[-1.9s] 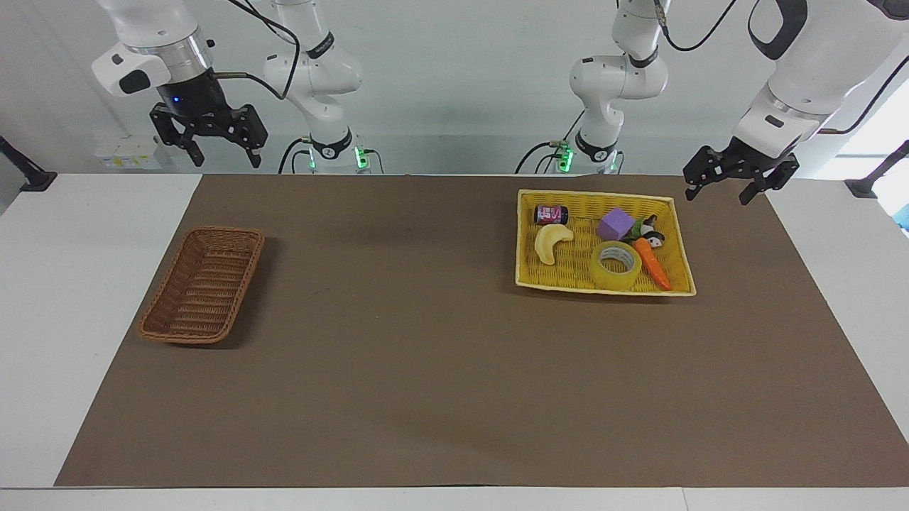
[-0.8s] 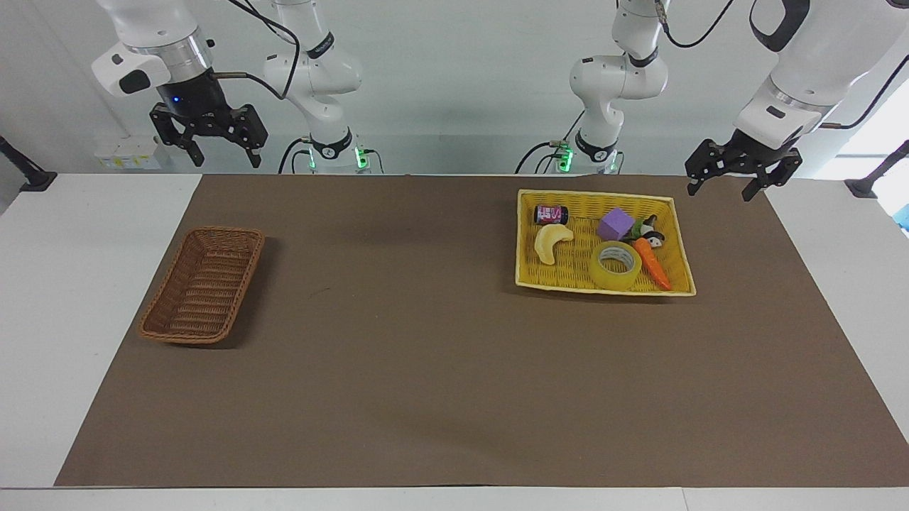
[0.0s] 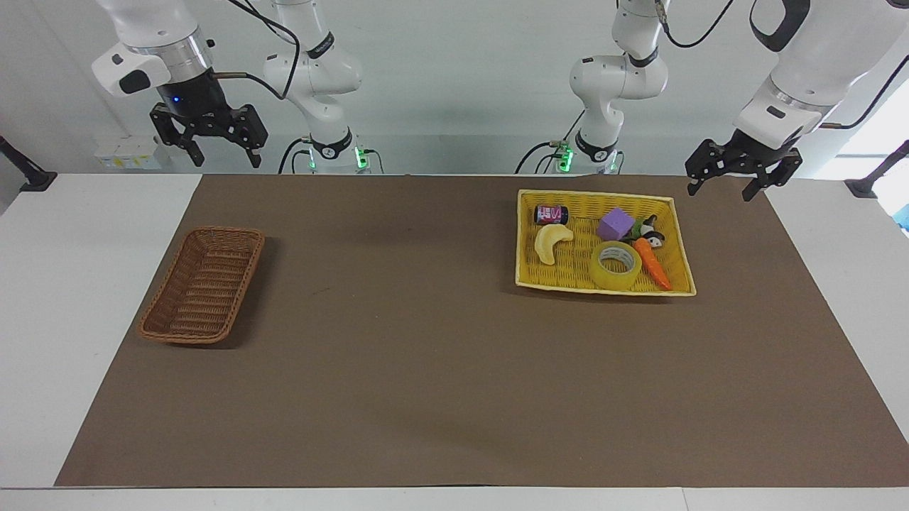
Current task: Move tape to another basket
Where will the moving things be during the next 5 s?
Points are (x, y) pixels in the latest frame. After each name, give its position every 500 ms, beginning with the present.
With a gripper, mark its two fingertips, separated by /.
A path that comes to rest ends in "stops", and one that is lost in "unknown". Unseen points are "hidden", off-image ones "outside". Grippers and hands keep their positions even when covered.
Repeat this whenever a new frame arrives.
robot's left gripper: (695, 191)/(746, 196) (695, 191)/(746, 196) (695, 191)/(746, 196) (695, 191)/(746, 196) (693, 190)/(745, 195) (706, 187)/(758, 191) (701, 187)/(751, 190) (664, 218)/(707, 221) (636, 240)/(675, 244) (623, 263)/(649, 265) (631, 268)/(640, 268)

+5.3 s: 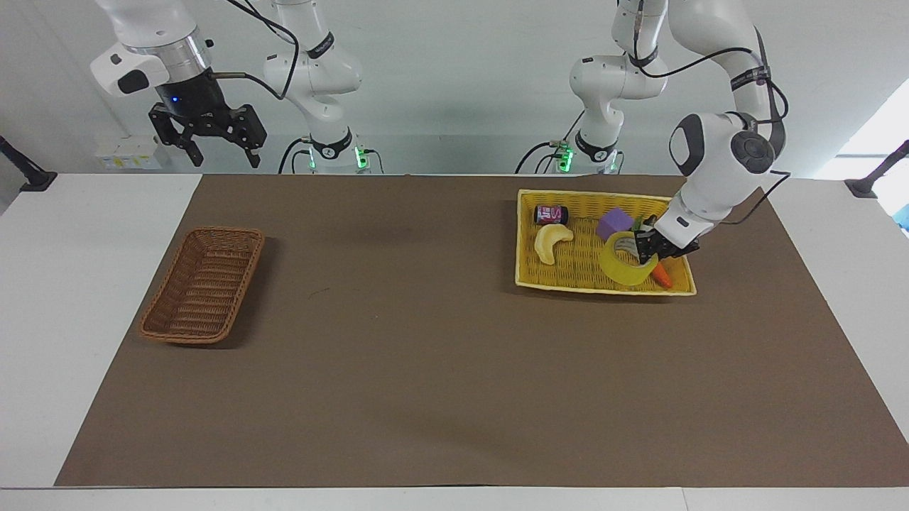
yellow tape roll: (628, 258) (623, 245) (582, 232) (511, 212) (430, 182) (400, 166) (399, 166) (399, 166) (399, 167) (395, 170) (386, 176)
robot's left gripper: (644, 263)/(653, 263) (650, 246)/(660, 247) (596, 238)/(605, 239) (521, 218)/(530, 221) (445, 192)/(453, 195) (412, 173)/(420, 176) (411, 172)/(418, 175) (411, 172)/(418, 175) (411, 172)/(418, 175) (409, 173)/(416, 175) (420, 173)/(446, 183)
robot's right gripper: (201, 162)/(255, 163) (201, 162)/(255, 163) (202, 162)/(255, 163) (216, 160)/(268, 159) (293, 198)/(338, 192) (329, 200)/(363, 188) (349, 183)/(382, 169) (363, 173)/(393, 156) (370, 172)/(402, 154) (380, 171)/(400, 160) (370, 175)/(390, 167)

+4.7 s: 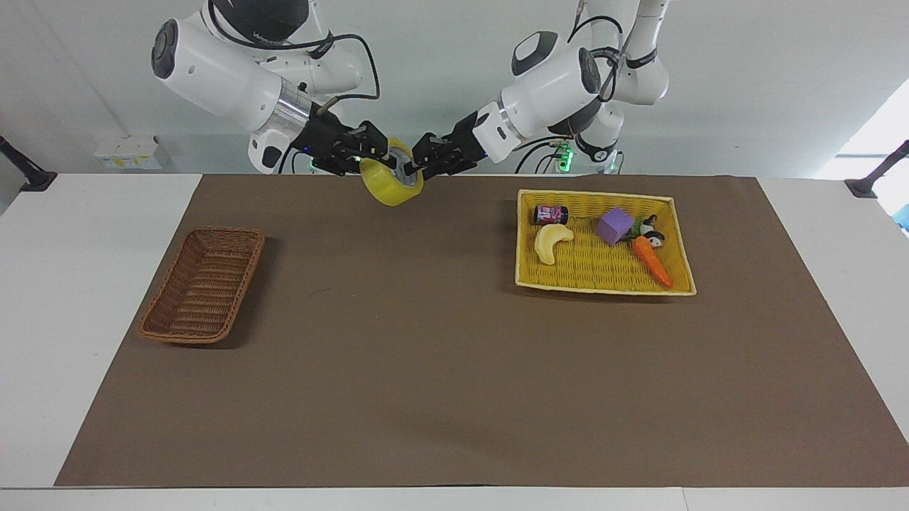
yellow tape roll: (391, 172) (382, 179) (351, 193) (283, 214) (252, 252) (215, 267) (195, 286) (188, 295) (200, 297) (207, 296) (214, 288)
robot's left gripper: (406, 170)/(421, 176) (461, 202)/(494, 211) (572, 250)/(612, 253) (651, 248)/(698, 252) (681, 226)/(730, 228) (684, 227)/(732, 229) (678, 222)/(727, 224) (693, 202)/(743, 204) (696, 192)/(746, 195) (710, 193)/(759, 194) (709, 193)/(758, 194)
robot's right gripper: (375, 173)/(394, 164) (366, 178)/(386, 170) (336, 189)/(356, 183) (267, 209)/(288, 205) (240, 245)/(261, 241) (190, 263)/(215, 259) (178, 281)/(204, 272) (175, 287)/(200, 279) (189, 290)/(213, 283) (186, 290)/(227, 277) (208, 270)/(252, 258)

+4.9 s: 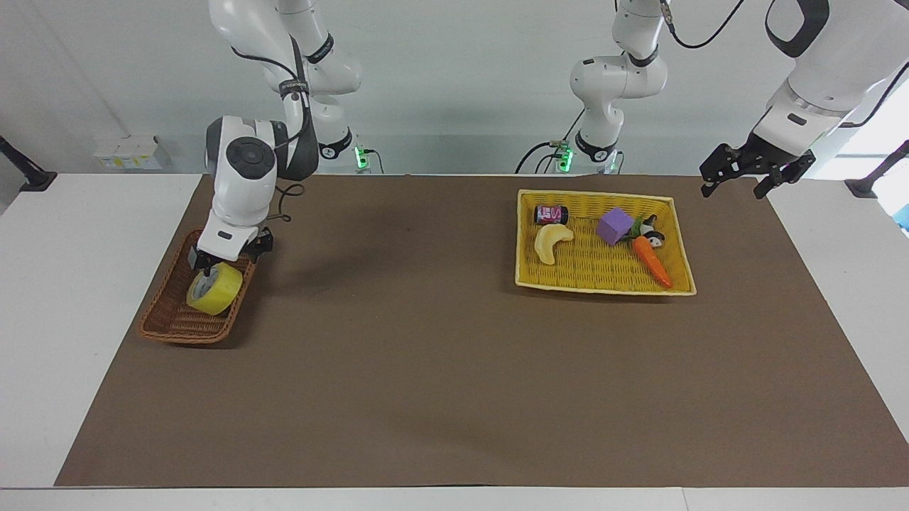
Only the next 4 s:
robot's right gripper: (207, 272)/(250, 261) (204, 258)/(254, 248) (212, 239)/(266, 237) (285, 225)/(330, 228) (260, 188)/(308, 192) (229, 155)/(278, 161) (226, 161)/(277, 167) (220, 149)/(272, 152) (218, 151)/(270, 153)

